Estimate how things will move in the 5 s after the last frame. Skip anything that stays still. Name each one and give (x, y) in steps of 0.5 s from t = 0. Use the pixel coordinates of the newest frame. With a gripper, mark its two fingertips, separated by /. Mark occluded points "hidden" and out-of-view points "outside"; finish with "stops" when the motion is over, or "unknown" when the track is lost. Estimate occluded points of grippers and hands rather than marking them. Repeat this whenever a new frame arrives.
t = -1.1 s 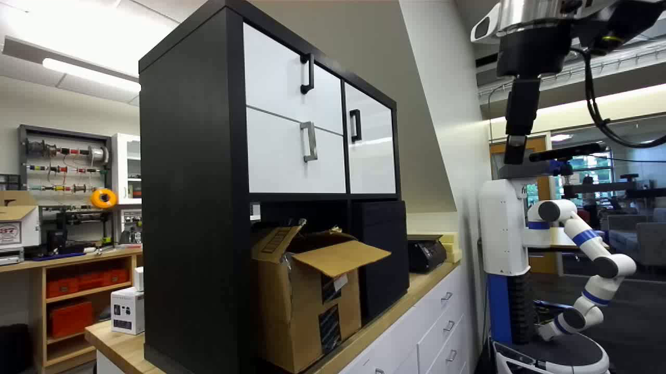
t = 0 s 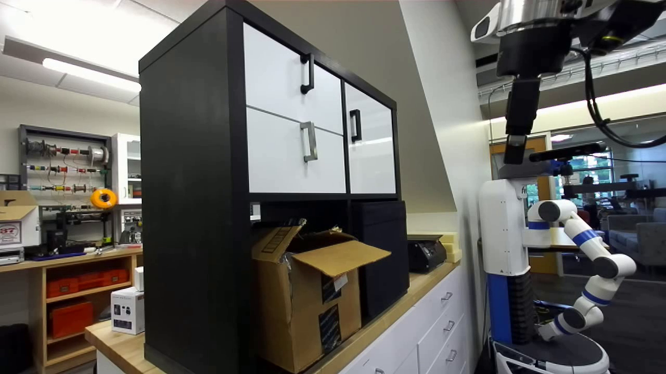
gripper: (511, 154)/(511, 162) (511, 155)/(511, 163) (497, 176)/(499, 187) (458, 203)/(464, 217) (407, 210)/(418, 225) (389, 214)/(399, 230) (388, 215)/(397, 231) (376, 229)/(386, 250) (357, 239)/(370, 264) (334, 221)/(346, 247) (312, 235)/(324, 262)

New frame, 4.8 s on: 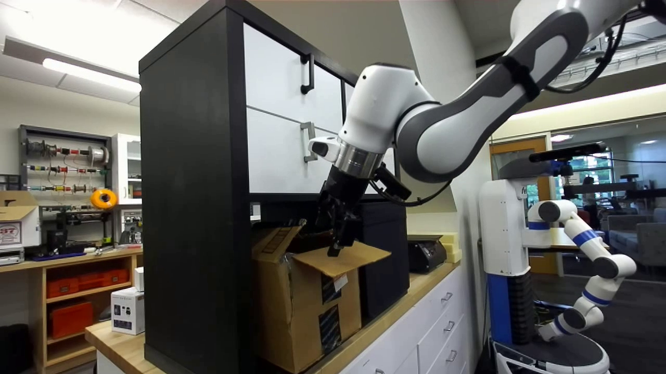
brown cardboard box: (298, 295) (297, 295) (296, 295) (296, 295) (297, 295) (302, 295) (313, 297) (327, 300) (337, 301) (343, 301) (343, 301)
gripper: (319, 227)/(331, 254) (305, 243)/(318, 270) (302, 251)/(311, 271) (305, 256)/(309, 265) (312, 256)/(315, 263) (327, 256)/(331, 263) (352, 257)/(357, 264) (381, 258)/(387, 266) (400, 260)/(407, 267) (392, 235)/(407, 253) (396, 217)/(421, 242)

